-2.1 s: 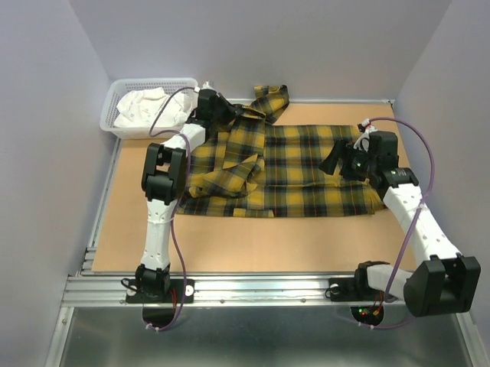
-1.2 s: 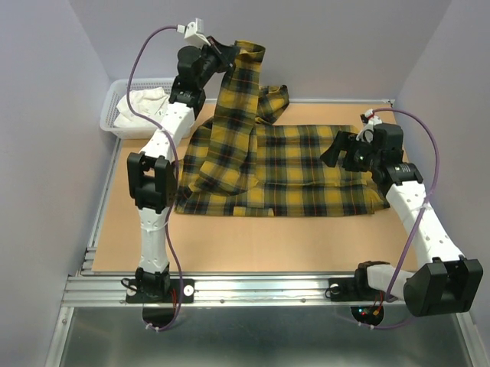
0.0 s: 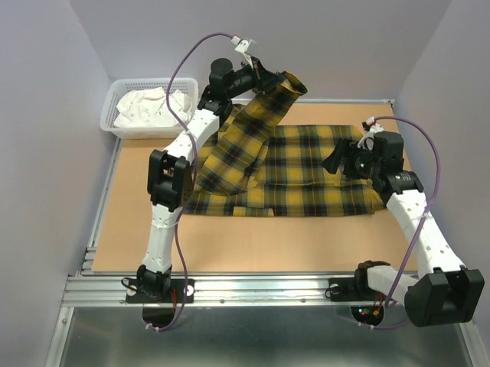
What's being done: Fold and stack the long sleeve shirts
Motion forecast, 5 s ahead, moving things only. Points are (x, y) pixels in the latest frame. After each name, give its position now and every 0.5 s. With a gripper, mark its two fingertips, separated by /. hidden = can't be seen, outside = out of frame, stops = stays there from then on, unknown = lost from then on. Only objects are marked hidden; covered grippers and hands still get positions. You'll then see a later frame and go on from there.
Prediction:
robot's left gripper: (281, 77)/(281, 77) (294, 113)/(294, 113) (309, 171)/(323, 176) (254, 162)/(276, 167) (208, 181)/(228, 177) (200, 187)/(219, 181) (195, 191)/(214, 184) (194, 197)/(212, 190) (192, 197)/(210, 189) (191, 197)/(209, 187) (201, 181)/(215, 173)
robot's right gripper: (322, 162)/(343, 165) (330, 159)/(353, 163) (346, 160)/(369, 170) (325, 175)/(340, 185) (310, 181)/(319, 192) (306, 180)/(314, 189) (307, 183)/(312, 188) (311, 174)/(311, 174) (324, 153)/(324, 153) (343, 155)/(343, 155) (340, 144)/(340, 144)

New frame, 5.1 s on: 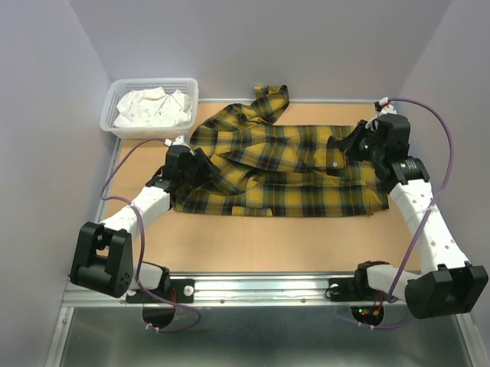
robot's left gripper: (208, 176)/(219, 170) (229, 174)/(236, 171) (222, 168)/(228, 163) (218, 175)/(223, 169) (212, 173)/(218, 167) (206, 179)/(212, 173) (194, 184)/(202, 177) (180, 201)/(188, 193) (172, 207)/(180, 197) (170, 185)/(185, 169) (227, 167)/(235, 162)
robot's right gripper: (338, 142)/(338, 142) (337, 133)/(337, 133) (341, 131)/(341, 131) (344, 170)/(344, 170) (354, 170)/(354, 170) (371, 175)/(371, 175) (374, 180)/(374, 180) (370, 183)/(370, 183) (367, 187)/(371, 188) (342, 151)/(363, 159) (270, 149)/(285, 154)

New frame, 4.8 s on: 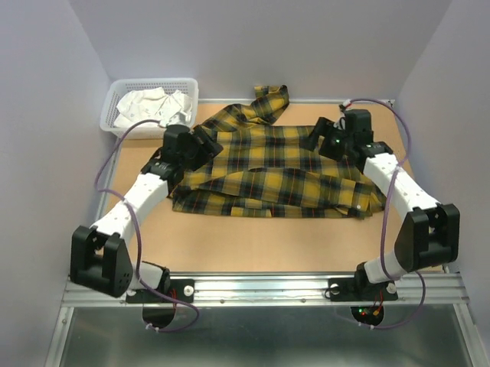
robot's left gripper: (208, 157)/(221, 147) (222, 180)/(226, 178) (209, 186)/(212, 183) (200, 178)/(204, 175) (193, 186)/(195, 184) (192, 187)/(193, 186) (184, 183)/(189, 177) (185, 191)/(190, 186) (177, 200)/(186, 190) (168, 190)/(181, 181) (171, 192)/(182, 184)
robot's right gripper: (299, 144)/(316, 151) (245, 161)/(258, 166) (250, 176)/(262, 181) (235, 161)/(246, 164) (224, 171)/(235, 175) (247, 157)/(256, 162) (267, 149)/(278, 153) (296, 179)/(308, 186) (325, 169)/(340, 178) (299, 171)/(317, 172) (294, 179)/(309, 178)

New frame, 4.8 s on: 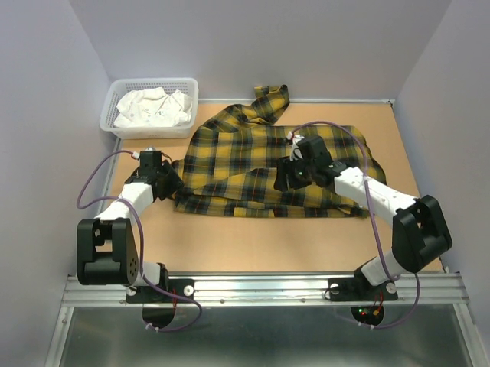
robot's left gripper: (171, 191)/(182, 184) (175, 193)/(186, 188) (183, 203)/(191, 199) (181, 204)/(190, 198) (171, 193)/(191, 184) (169, 192)/(190, 183) stops
robot's right gripper: (276, 184)/(291, 180) (313, 177)/(328, 179) (347, 187)/(358, 194) (357, 191)/(367, 199) (368, 184)/(378, 193) (366, 183)/(374, 190) (370, 186)/(370, 186) (372, 186)/(372, 186) (370, 175)/(370, 175) (372, 174)/(372, 174) (370, 165)/(380, 172)

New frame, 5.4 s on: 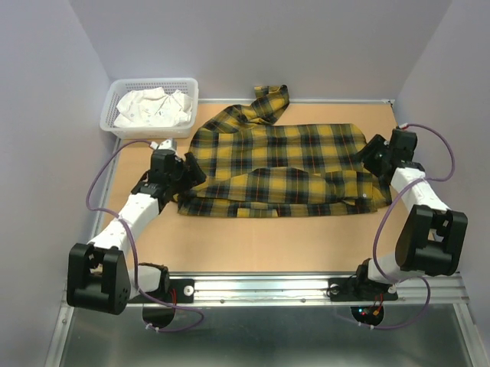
yellow plaid shirt: (276, 165) (276, 165) (276, 166) (276, 168) (276, 169) (277, 184) (277, 192) (277, 192) (276, 197) (273, 206) (273, 206)
robot's left gripper: (185, 183)/(205, 175) (205, 188)/(222, 180) (191, 198)/(205, 187) (194, 178)/(216, 170) (206, 197)/(229, 193) (201, 220)/(222, 209) (195, 213)/(216, 200) (186, 177)/(209, 169) (185, 193)/(207, 187) (178, 197)/(201, 190) (184, 160)/(204, 157)
robot's right gripper: (351, 155)/(362, 164) (337, 172)/(345, 180) (353, 175)/(361, 184) (316, 167)/(334, 173) (293, 193)/(313, 194) (298, 214)/(319, 217) (303, 209)/(326, 212) (309, 180)/(332, 180) (308, 191)/(331, 194) (314, 183)/(337, 186) (350, 142)/(368, 150)

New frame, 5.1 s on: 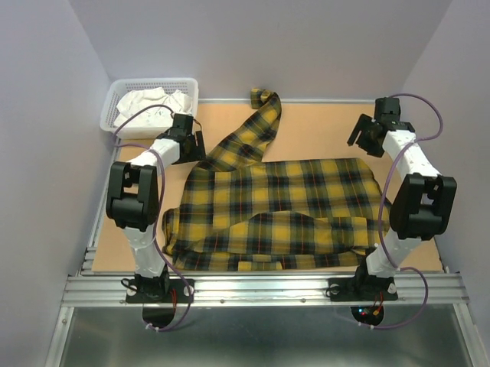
robot's left gripper: (182, 161)/(201, 158) (183, 169)/(199, 166) (179, 169)/(190, 166) (183, 159)/(200, 154) (185, 171)/(201, 168) (184, 170)/(197, 168) (189, 167)/(196, 165) (190, 166)/(195, 165) (191, 166)/(195, 165) (192, 165)/(194, 165) (188, 158)/(190, 158)
robot's right gripper: (349, 143)/(367, 151) (347, 147)/(364, 155) (346, 148)/(363, 156) (345, 148)/(362, 155) (345, 149)/(362, 157) (350, 151)/(366, 155) (358, 155)/(369, 156) (353, 154)/(363, 155) (350, 156)/(357, 157) (354, 156)/(354, 156) (359, 144)/(359, 144)

